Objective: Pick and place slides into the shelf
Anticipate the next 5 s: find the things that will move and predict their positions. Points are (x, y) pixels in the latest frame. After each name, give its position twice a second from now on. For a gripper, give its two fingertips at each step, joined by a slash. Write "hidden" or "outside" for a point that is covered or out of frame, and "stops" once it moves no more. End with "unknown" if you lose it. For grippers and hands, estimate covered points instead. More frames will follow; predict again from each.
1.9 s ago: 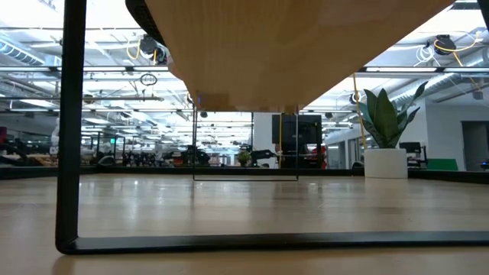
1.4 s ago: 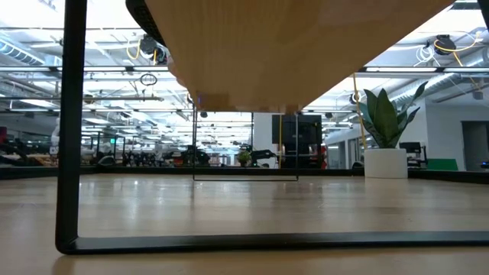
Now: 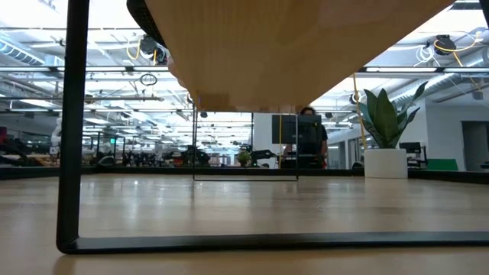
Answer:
wooden shelf with black metal legs: (268, 86) (268, 86) (267, 86) (266, 85) (264, 85) (261, 84) stops

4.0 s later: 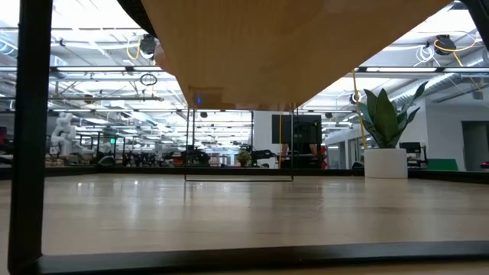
left gripper: outside outside outside outside outside outside outside outside outside (133, 37)/(136, 52) (148, 66)/(149, 77)
right gripper: outside outside outside outside outside outside outside outside outside (366, 50)/(383, 36) (383, 34)/(401, 20)

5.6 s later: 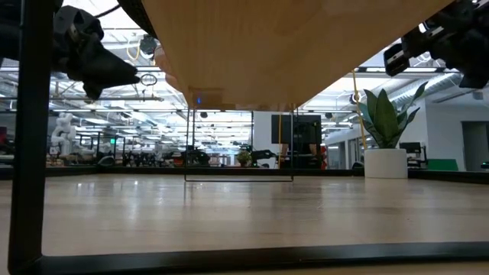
left gripper: (138, 70)/(140, 79) (133, 80)/(136, 89) (129, 89)/(132, 98) (129, 94)/(131, 102) stops
right gripper: (393, 28)/(411, 15) (393, 34)/(411, 21) (393, 40)/(411, 27) (386, 49)/(403, 37) (373, 64)/(384, 54) stops

